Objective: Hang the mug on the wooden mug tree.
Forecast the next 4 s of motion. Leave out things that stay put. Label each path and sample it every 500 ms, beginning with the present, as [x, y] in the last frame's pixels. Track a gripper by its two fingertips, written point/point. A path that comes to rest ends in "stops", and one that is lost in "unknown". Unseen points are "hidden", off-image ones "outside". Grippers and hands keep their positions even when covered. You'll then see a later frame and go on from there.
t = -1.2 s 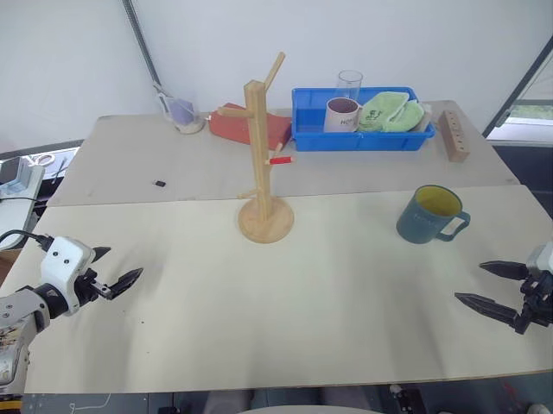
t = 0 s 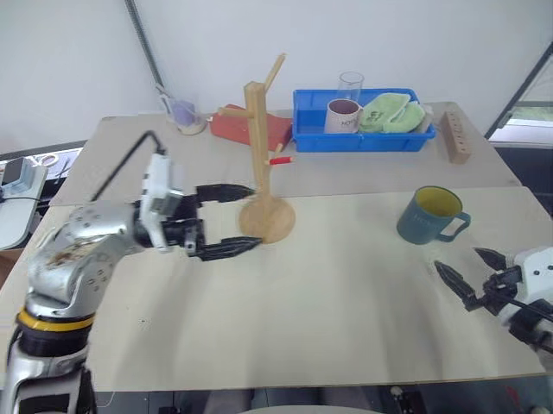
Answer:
teal mug with yellow interior: [430, 215] [430, 215] [430, 215] [430, 215] [408, 213] [345, 204] [303, 198] [286, 195] [269, 192]
left gripper: [256, 191]/[263, 240] [301, 205]/[305, 257] [325, 215]/[326, 269] [329, 217]/[330, 271] [294, 214]/[299, 264] [239, 204]/[253, 246] [221, 197]/[238, 236] [226, 194]/[243, 234] [231, 191]/[248, 232]
right gripper: [473, 248]/[434, 260] [484, 239]/[442, 243] [486, 233]/[446, 231] [471, 225]/[450, 225] [439, 203]/[433, 209] [362, 170]/[359, 178] [309, 147]/[310, 166] [292, 132]/[296, 168] [274, 116]/[282, 169]

